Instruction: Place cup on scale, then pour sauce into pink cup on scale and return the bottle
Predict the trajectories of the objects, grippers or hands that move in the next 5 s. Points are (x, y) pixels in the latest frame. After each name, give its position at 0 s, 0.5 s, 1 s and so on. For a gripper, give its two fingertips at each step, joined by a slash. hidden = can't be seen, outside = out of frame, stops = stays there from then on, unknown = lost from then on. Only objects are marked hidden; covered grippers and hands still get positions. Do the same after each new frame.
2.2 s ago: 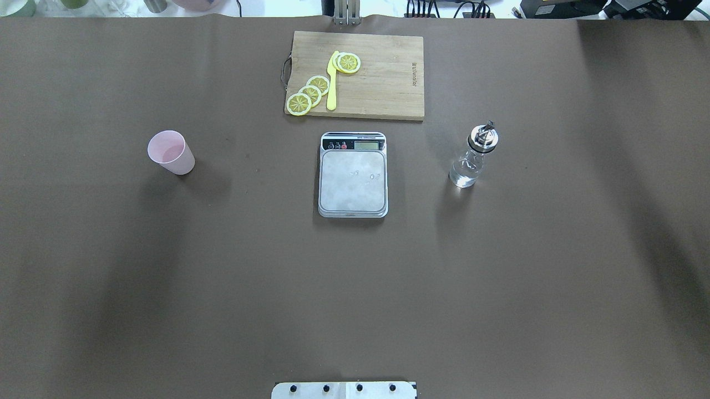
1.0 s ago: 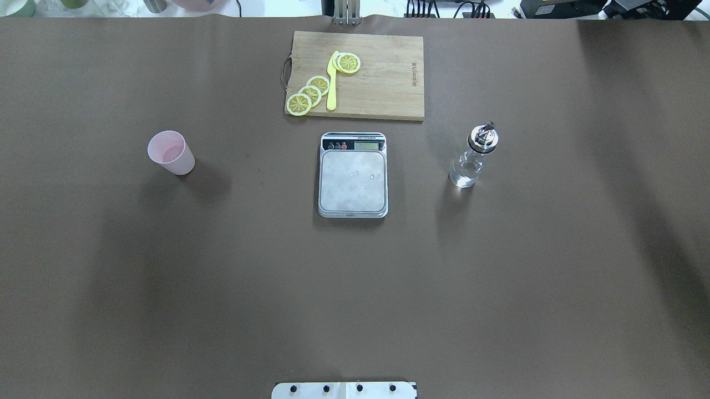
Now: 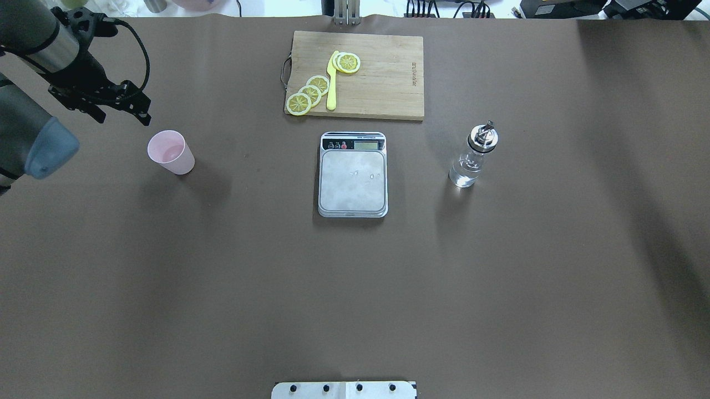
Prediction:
pink cup: (171, 153) (171, 153) (171, 153) (171, 153) (172, 153) (175, 151) (203, 126) (258, 125) (314, 146) (347, 161) (353, 163)
robot's left gripper: (104, 119)/(146, 121) (119, 128)/(156, 131) (134, 140)/(160, 143) (140, 145)/(162, 148) (152, 150)/(162, 151) (158, 150)/(158, 150) (180, 130)/(181, 130) (234, 121)/(235, 121) (299, 157)/(300, 156) (328, 162)/(329, 162) (334, 165)/(335, 165)
robot's right gripper: outside outside outside outside outside outside outside (697, 123)/outside (652, 134)/(688, 122) (612, 132)/(647, 120) (604, 145)/(635, 129)

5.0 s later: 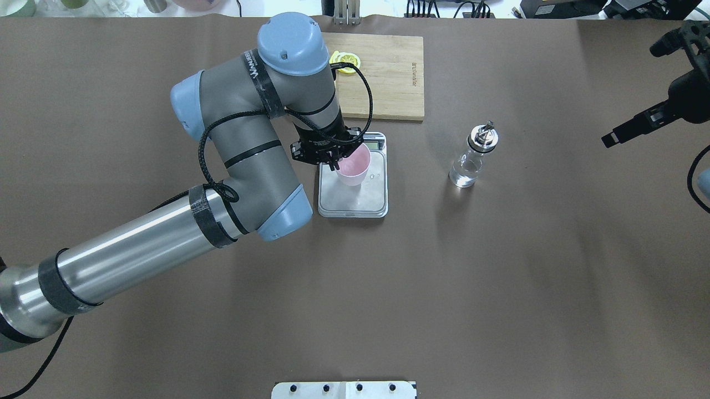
robot's left gripper: (334, 165)/(334, 165) (336, 169)/(337, 169) (329, 168)/(349, 165) (292, 158)/(336, 151) (235, 135)/(280, 130) (218, 126)/(263, 121) (214, 124)/(260, 119) stops
robot's right gripper: (604, 144)/(636, 129) (599, 150)/(630, 133) (593, 152)/(624, 134) (581, 156)/(611, 136) (541, 163)/(569, 137) (509, 167)/(536, 142) (484, 167)/(509, 144) (474, 171)/(503, 149) (475, 174)/(504, 151) (467, 177)/(497, 154) (471, 182)/(501, 159)

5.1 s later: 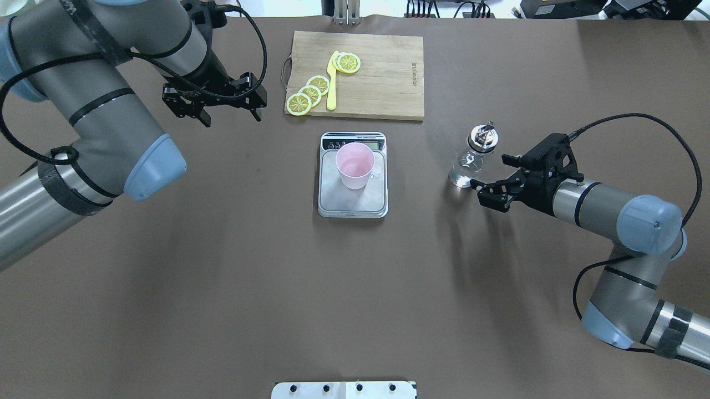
glass bottle with metal spout: (472, 158) (472, 158) (472, 158) (472, 158) (472, 158) (472, 158) (473, 156) (474, 146) (475, 134) (480, 130) (492, 115)
robot's left gripper: (211, 122)/(258, 117) (211, 123)/(257, 118) (211, 123)/(257, 118) (212, 122)/(258, 117) (211, 122)/(257, 116) (211, 121)/(257, 116) (210, 121)/(256, 116) (200, 113)/(246, 108) (167, 98)/(215, 96) (161, 96)/(210, 94) (150, 91)/(199, 90)
robot's right gripper: (469, 185)/(498, 162) (458, 195)/(487, 172) (465, 187)/(493, 164) (460, 182)/(488, 161) (454, 174)/(482, 154) (451, 169)/(477, 150) (452, 165)/(474, 149) (453, 155)/(474, 140) (454, 145)/(476, 131) (461, 142)/(482, 128) (472, 129)/(494, 113)

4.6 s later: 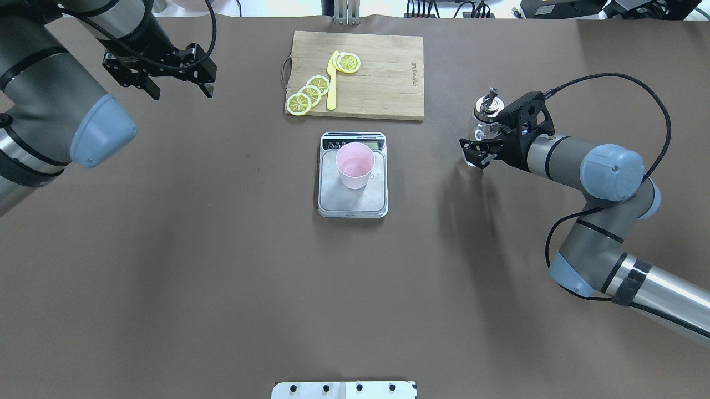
glass bottle with metal spout: (480, 130) (492, 113) (494, 99) (482, 104) (470, 111) (466, 116) (460, 120) (454, 119) (444, 116) stops
robot's left gripper: (161, 96)/(209, 94) (146, 90)/(194, 89) (96, 80)/(142, 82) (35, 77)/(78, 84) outside/(15, 93) outside outside outside outside stops
robot's right gripper: (462, 142)/(483, 128) (473, 126)/(496, 110) (480, 114)/(504, 95) (475, 120)/(499, 97) (468, 129)/(489, 102) (463, 134)/(479, 105) (449, 141)/(462, 109) (458, 134)/(467, 103) (450, 128)/(457, 98) stops

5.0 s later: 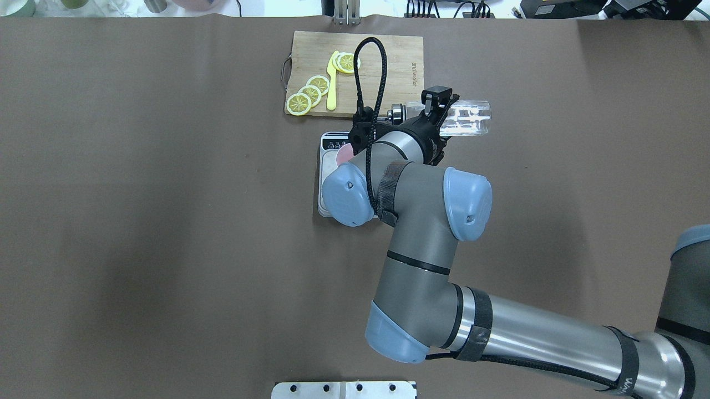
glass bottle with metal spout: (439, 116) (443, 115) (446, 113) (451, 120) (444, 133) (444, 135) (453, 129) (467, 129) (476, 137) (480, 149) (484, 160)
robot's right gripper: (449, 130)/(453, 99) (455, 129)/(457, 97) (457, 127)/(460, 95) (461, 135)/(467, 103) (443, 149)/(455, 119) (443, 154)/(462, 126) (443, 146)/(468, 123) (444, 140)/(472, 124) (459, 152)/(484, 137) (469, 159)/(493, 145) (469, 168)/(492, 155)

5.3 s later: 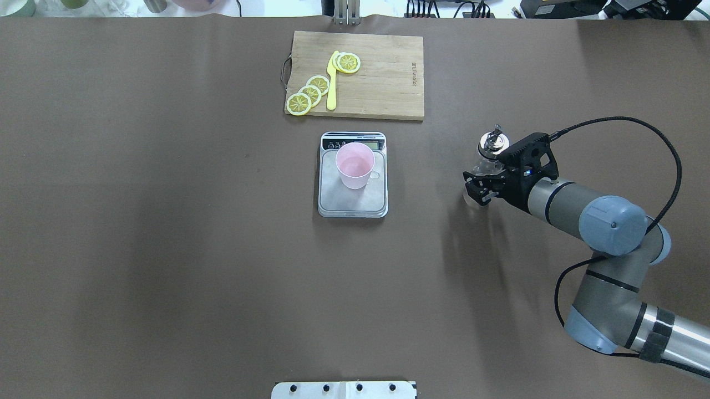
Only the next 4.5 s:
robot's right gripper: (464, 176)/(487, 163) (460, 181)/(483, 167) (458, 185)/(489, 166) (458, 185)/(490, 165) (461, 185)/(494, 165) (466, 187)/(499, 167) (465, 195)/(499, 175) (481, 208)/(514, 187) (498, 220)/(531, 198) (534, 218)/(568, 197)

